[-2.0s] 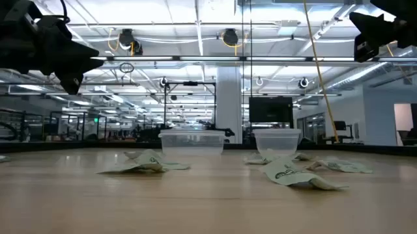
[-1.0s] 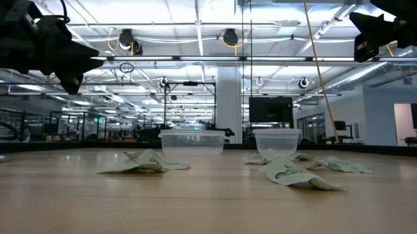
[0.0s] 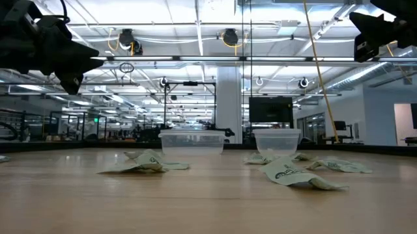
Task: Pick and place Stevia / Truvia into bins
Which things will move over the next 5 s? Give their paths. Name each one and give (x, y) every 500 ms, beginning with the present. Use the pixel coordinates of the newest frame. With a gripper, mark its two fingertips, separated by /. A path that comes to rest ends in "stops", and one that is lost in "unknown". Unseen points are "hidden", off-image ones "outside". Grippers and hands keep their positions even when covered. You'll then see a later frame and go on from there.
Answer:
pale green sweetener packet: (296, 157) (296, 157) (296, 157) (296, 157) (296, 157) (296, 157) (296, 157) (296, 157) (296, 157) (296, 156) (291, 143)
robot's left gripper: (102, 62)/(98, 54) (102, 62)/(98, 54) (102, 62)/(98, 54) (105, 50)/(101, 41) (105, 43)/(101, 33) (108, 43)/(106, 34) (107, 14)/(103, 6) outside outside stops
robot's right gripper: (373, 14)/(355, 27) (373, 14)/(355, 27) (373, 14)/(355, 27) (373, 12)/(355, 28) (359, 14)/(346, 27) (333, 3)/(326, 9) (314, 89)/(303, 91) (309, 136)/(298, 134) (301, 159)/(290, 156) (298, 167)/(294, 164) (266, 96)/(267, 96)

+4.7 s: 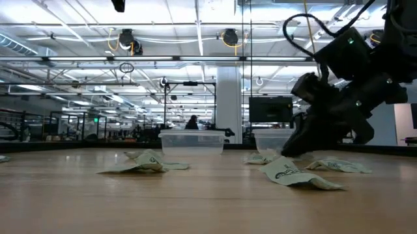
pale green sweetener packet: (295, 156) (287, 132) (279, 123) (277, 148) stops
robot's left gripper: outside outside outside outside (153, 7)/(151, 0) (127, 96)/(123, 92) (138, 146)/(135, 148) (146, 153)/(144, 155) (146, 140)/(144, 139) (144, 140)/(139, 140) (151, 158)/(144, 162)
robot's right gripper: (282, 146)/(282, 146) (275, 99)/(275, 99) (277, 113)/(277, 113) (279, 118)/(280, 117) (266, 66)/(265, 72) (290, 32)/(278, 46) (291, 31)/(279, 46) (291, 32)/(279, 45) (298, 44)/(286, 58) (297, 34)/(284, 47) (297, 33)/(284, 46)

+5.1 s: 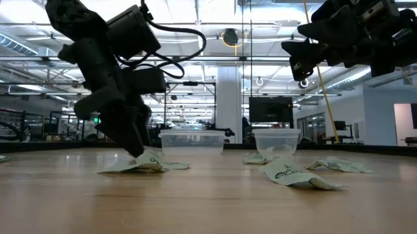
pale green sweetener packet: (146, 155) (146, 155) (145, 155) (146, 156) (152, 152) (158, 149) (175, 123) (191, 108) (193, 136) (192, 143) (192, 150)
robot's left gripper: (148, 163)/(141, 167) (158, 140)/(158, 140) (168, 95)/(168, 94) (149, 146)/(142, 149) (148, 161)/(144, 164) (151, 157)/(150, 157) (185, 92)/(185, 92) (193, 111)/(193, 111) (199, 125)/(201, 124) (218, 77)/(220, 76) outside
robot's right gripper: (297, 32)/(284, 46) (297, 31)/(284, 45) (296, 31)/(283, 45) (296, 31)/(283, 45) (296, 32)/(283, 45) (296, 32)/(283, 45) (297, 32)/(283, 45) (296, 32)/(283, 44) (296, 32)/(283, 44) (302, 25)/(286, 37) (263, 58)/(255, 69)

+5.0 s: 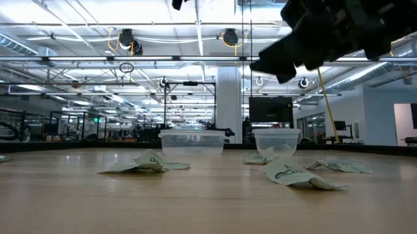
pale green sweetener packet: (339, 166) (339, 166) (339, 166) (335, 166) (327, 166) (323, 162) (272, 76) (275, 110) (276, 144) (276, 146) (276, 148)
robot's left gripper: outside outside (198, 24)/(199, 20) (185, 62)/(186, 58) (181, 57)/(181, 54) (182, 59)/(183, 55) (182, 59)/(183, 56) (186, 63)/(187, 60) (192, 68)/(194, 66) (191, 75)/(192, 74) (163, 91)/(160, 87)
robot's right gripper: (263, 58)/(255, 69) (300, 95)/(290, 99) (342, 122)/(327, 127) (327, 136)/(312, 139) (330, 177)/(318, 175) (316, 161)/(315, 161) (271, 76)/(271, 76) (276, 110)/(276, 110) (280, 131)/(281, 131) (260, 103)/(263, 106) (274, 37)/(267, 48)

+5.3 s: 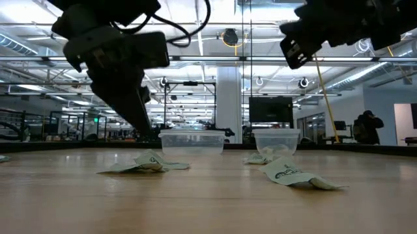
pale green sweetener packet: (160, 161) (160, 161) (160, 161) (161, 161) (161, 161) (166, 153) (179, 133) (192, 114) (191, 148) stops
robot's left gripper: (151, 133)/(149, 132) (144, 140)/(143, 136) (147, 154)/(147, 148) (157, 155)/(158, 146) (156, 167)/(156, 161) (160, 162)/(160, 162) (194, 89)/(195, 89) (189, 112)/(189, 112) (184, 119)/(187, 119) (199, 68)/(202, 66) (199, 56)/(201, 53)
robot's right gripper: (295, 15)/(283, 28) (295, 11)/(283, 23) (296, 12)/(284, 24) (297, 15)/(284, 26) (298, 19)/(286, 30) (299, 21)/(286, 32) (302, 28)/(289, 38) (291, 57)/(284, 64) (299, 82)/(292, 87) (279, 119)/(276, 121) (267, 155)/(268, 157)

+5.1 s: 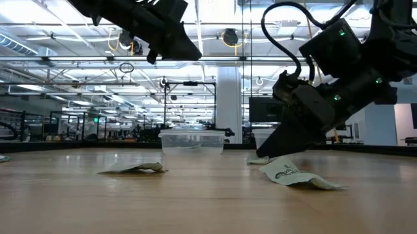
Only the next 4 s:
pale green sweetener packet: (262, 159) (255, 138) (248, 116) (241, 94) (276, 110) (280, 127) (280, 139) (281, 146) (281, 146)
robot's left gripper: (199, 57)/(201, 54) (199, 56)/(201, 54) (199, 56)/(201, 54) (198, 58)/(201, 55) (197, 59)/(200, 56) (198, 58)/(200, 55) (198, 57)/(201, 54) (156, 84)/(154, 80) (4, 120)/(1, 117)
robot's right gripper: (266, 157)/(267, 159) (269, 155)/(268, 159) (270, 159)/(270, 159) (260, 89)/(260, 89) (301, 110)/(301, 110) (290, 114)/(290, 114) (290, 119)/(291, 119) (272, 84)/(274, 85) (271, 51)/(269, 54)

